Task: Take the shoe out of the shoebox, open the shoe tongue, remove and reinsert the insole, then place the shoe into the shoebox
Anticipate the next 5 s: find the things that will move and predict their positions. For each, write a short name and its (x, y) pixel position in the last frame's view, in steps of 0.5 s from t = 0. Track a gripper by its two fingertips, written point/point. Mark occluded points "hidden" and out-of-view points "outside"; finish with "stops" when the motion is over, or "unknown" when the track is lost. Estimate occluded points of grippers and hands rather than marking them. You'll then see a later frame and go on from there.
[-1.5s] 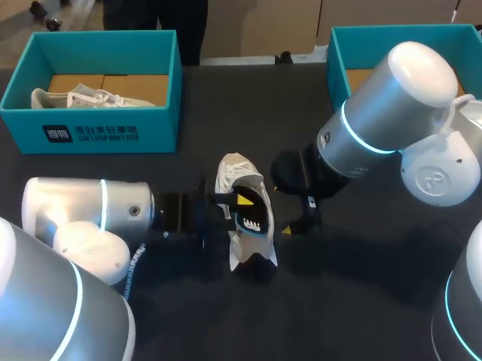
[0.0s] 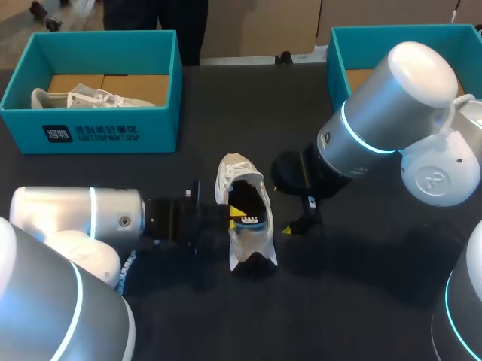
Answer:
robot's left gripper: (244, 216)/(244, 218) (246, 211)/(246, 213) (249, 207)/(248, 221) (244, 218)/(244, 220) (247, 213)/(246, 215) (246, 210)/(245, 223) (246, 217)/(246, 221) (249, 219)/(248, 221) (247, 205)/(245, 220) (239, 201)/(236, 218) (238, 190)/(227, 220)

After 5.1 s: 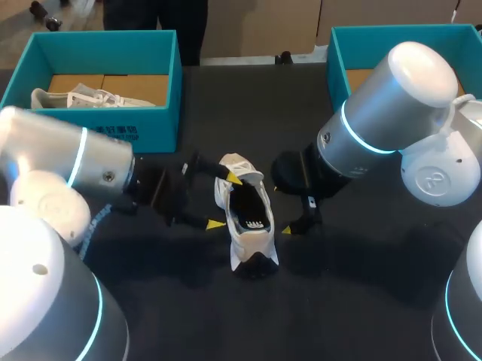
robot's left gripper: (239, 185)/(225, 221) (240, 173)/(219, 212) (241, 169)/(213, 204) (243, 168)/(213, 201) (244, 179)/(210, 207) (253, 179)/(215, 200) (256, 184)/(215, 202) (247, 189)/(224, 197) (241, 197)/(240, 197) (244, 209)/(244, 209) (250, 214)/(250, 214)
robot's right gripper: (287, 231)/(280, 193) (287, 231)/(280, 193) (287, 231)/(280, 193) (304, 216)/(298, 179) (329, 202)/(319, 167) (345, 194)/(334, 159) (356, 171)/(347, 137) (362, 172)/(354, 138) stops

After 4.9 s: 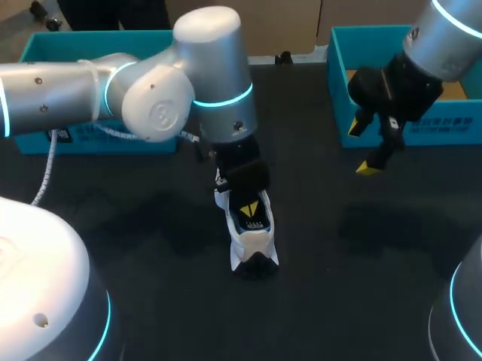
black insole: (249, 205) (249, 206) (249, 207) (249, 208) (249, 212) stops
robot's left gripper: (249, 213)/(248, 213) (250, 221)/(249, 221) (253, 217)/(253, 217) (258, 227)/(257, 227) (255, 234)/(255, 234) (257, 235)/(256, 235) (256, 249)/(256, 249) (252, 240)/(251, 240) (245, 229)/(245, 229) (252, 230)/(252, 230) (258, 244)/(257, 244)

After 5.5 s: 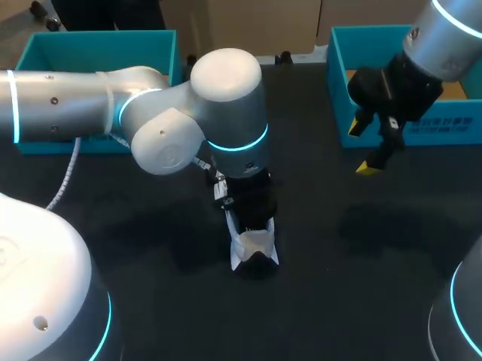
robot's left gripper: (253, 219)/(252, 220) (249, 205)/(249, 206) (252, 200)/(239, 205) (264, 197)/(226, 209) (262, 183)/(223, 195) (257, 162)/(221, 174) (243, 178)/(230, 181) (246, 181)/(232, 184) (249, 193)/(233, 194) (250, 190)/(233, 192) (254, 195)/(236, 199)

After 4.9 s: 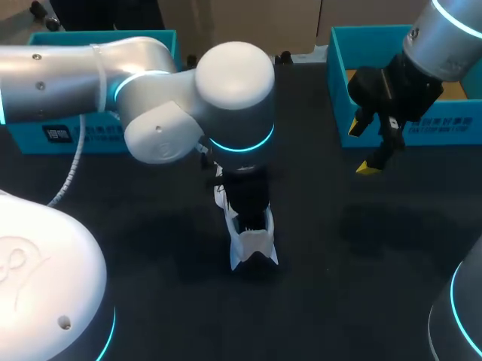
white sneaker: (247, 216) (247, 216) (247, 216) (247, 216) (247, 216) (247, 216) (247, 216) (247, 216) (245, 218) (241, 217) (233, 182)
robot's left gripper: (255, 198)/(238, 201) (255, 179)/(222, 199) (255, 177)/(223, 201) (244, 187)/(224, 222) (237, 201)/(233, 242) (242, 218)/(246, 260) (246, 233)/(254, 273) (252, 246)/(257, 274) (255, 259)/(258, 271) (248, 264)/(250, 274) (238, 236)/(241, 246)

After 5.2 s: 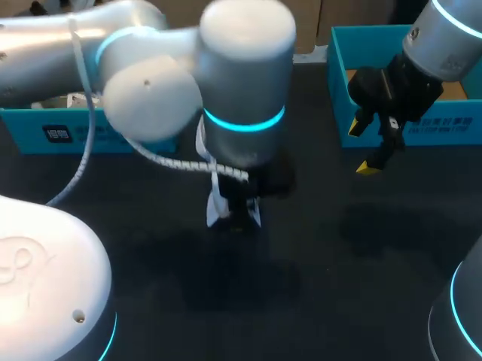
white sneaker: (229, 165) (226, 131) (227, 123) (213, 107) (168, 89) (120, 71) (95, 54) (69, 37) (49, 24) (42, 18) (43, 17)
robot's left gripper: (236, 219)/(238, 229) (231, 184)/(232, 195) (232, 180)/(233, 190) (218, 165)/(219, 175) (165, 134)/(165, 143) (101, 107)/(100, 115) (53, 85)/(50, 92) (36, 66)/(34, 72) (21, 56)/(19, 62) (23, 52)/(21, 57) (25, 50)/(24, 54)

